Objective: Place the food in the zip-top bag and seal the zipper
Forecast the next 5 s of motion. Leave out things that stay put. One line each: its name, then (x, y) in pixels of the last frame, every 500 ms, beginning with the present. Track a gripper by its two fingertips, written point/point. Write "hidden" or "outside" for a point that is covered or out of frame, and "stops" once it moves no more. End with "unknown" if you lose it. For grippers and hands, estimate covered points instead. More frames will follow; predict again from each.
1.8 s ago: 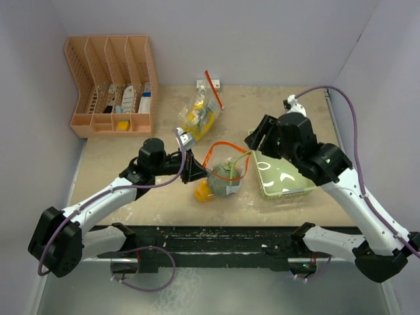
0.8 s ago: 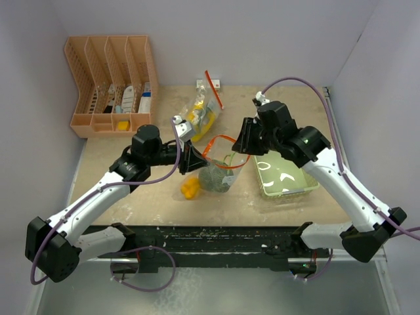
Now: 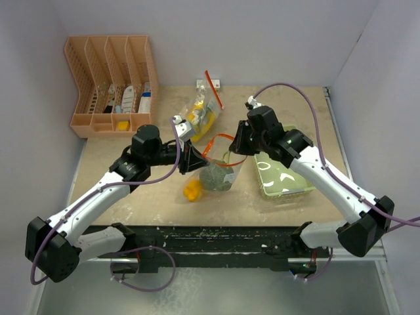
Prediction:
clear zip-top bag with orange zipper: (217, 167) (217, 168) (217, 168) (218, 170) (220, 173) (219, 173) (219, 173) (212, 191) (214, 210) (219, 229) (219, 231)
green netted melon: (216, 177) (216, 177) (217, 177) (217, 177) (217, 177) (215, 178) (213, 179) (209, 194) (214, 212) (221, 229) (222, 232)
yellow bell pepper: (193, 190) (192, 189) (192, 188) (192, 185) (192, 182) (191, 183) (189, 184) (187, 196) (192, 207) (199, 218) (200, 220)
orange fruit: hidden hidden hidden hidden hidden hidden hidden (211, 185) (215, 192) (220, 202) (220, 201)
robot's left gripper: (209, 161)/(210, 162) (210, 160)/(211, 162) (211, 161)/(212, 162) (211, 157)/(212, 160) (212, 153)/(213, 156) (209, 155)/(210, 158) (208, 155)/(210, 159) (192, 150)/(202, 170) (196, 155)/(205, 172) (194, 155)/(204, 171) (191, 160)/(201, 175)
robot's right gripper: (230, 148)/(232, 148) (212, 155)/(213, 155) (215, 151)/(223, 151) (221, 144)/(231, 142) (215, 153)/(232, 135) (216, 177)/(225, 159) (207, 164)/(208, 163) (214, 155)/(215, 154) (213, 155)/(215, 153) (219, 170)/(237, 158) (228, 193)/(246, 188)

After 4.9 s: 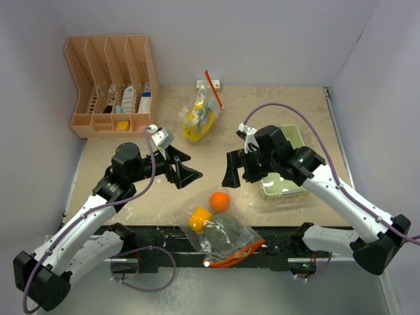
robot's left gripper: (191, 158)/(202, 173) (198, 182)/(202, 195) (216, 216)/(218, 230) (215, 230)/(220, 250) (199, 230)/(212, 255) (198, 248)/(210, 275) (194, 244)/(208, 267) (209, 239)/(218, 263) (212, 247)/(212, 247) (206, 233)/(214, 249) (213, 246)/(217, 274)
robot's right gripper: (223, 184)/(242, 177) (228, 204)/(247, 200) (228, 205)/(250, 205) (226, 205)/(248, 206) (225, 208)/(246, 208) (224, 209)/(245, 209) (221, 207)/(242, 207) (222, 203)/(242, 204) (226, 199)/(246, 200) (223, 189)/(243, 188) (227, 194)/(247, 194)

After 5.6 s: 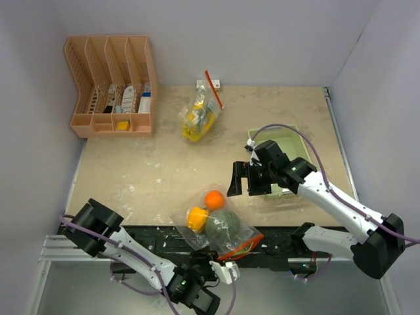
clear zip-top bag with orange zipper: (217, 225) (218, 219) (220, 212) (224, 199) (222, 180) (222, 172) stops
green netted melon: (222, 226) (218, 219) (214, 211) (216, 200) (217, 181) (218, 173) stops
robot's left gripper: (210, 247)/(213, 255) (207, 238)/(208, 239) (192, 212)/(192, 212) (210, 176)/(210, 176) (206, 160)/(206, 160) (210, 163)/(210, 163) (209, 161)/(209, 161) (210, 159)/(210, 159) (203, 149)/(215, 165) (186, 151)/(202, 174) (200, 154)/(209, 168)
robot's right gripper: (228, 194)/(248, 194) (228, 191)/(248, 190) (224, 173)/(243, 166) (220, 159)/(238, 149) (227, 163)/(243, 146) (220, 166)/(229, 141) (214, 172)/(218, 148) (216, 172)/(222, 155) (218, 159)/(218, 159) (222, 159)/(222, 159) (223, 160)/(223, 160)

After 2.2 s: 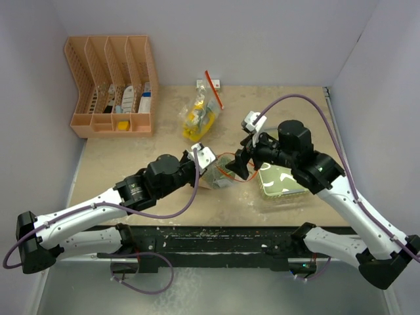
robot's left gripper: (209, 161)/(209, 161) (210, 162)/(210, 162) (209, 160)/(209, 160) (211, 158)/(211, 158) (190, 146)/(207, 169) (192, 155)/(205, 176) (203, 152)/(211, 165) (200, 144)/(208, 157) (206, 145)/(215, 163) (206, 149)/(215, 167) (206, 146)/(214, 159)
robot's right gripper: (226, 165)/(240, 143) (215, 171)/(221, 146) (216, 176)/(221, 155) (217, 163)/(218, 162) (219, 157)/(219, 157) (222, 159)/(222, 159) (224, 160)/(224, 160) (223, 160)/(223, 160) (225, 159)/(225, 159) (221, 155)/(221, 155) (220, 154)/(220, 154)

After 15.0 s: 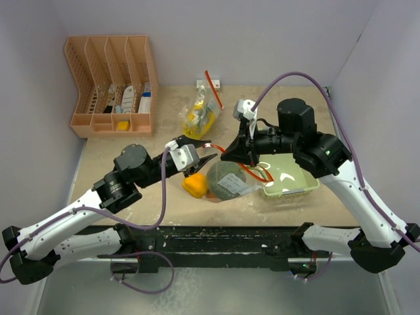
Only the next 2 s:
green netted melon: (226, 180) (222, 179) (218, 177) (217, 179) (218, 182)
orange fruit: (213, 190) (209, 189) (205, 188) stops
robot's left gripper: (212, 142)/(217, 153) (214, 149)/(214, 149) (212, 152)/(212, 152) (211, 157)/(211, 157) (212, 159)/(212, 159)
robot's right gripper: (221, 156)/(221, 156) (220, 156)/(220, 156) (221, 157)/(223, 153) (218, 161)/(220, 138) (210, 162)/(209, 144)

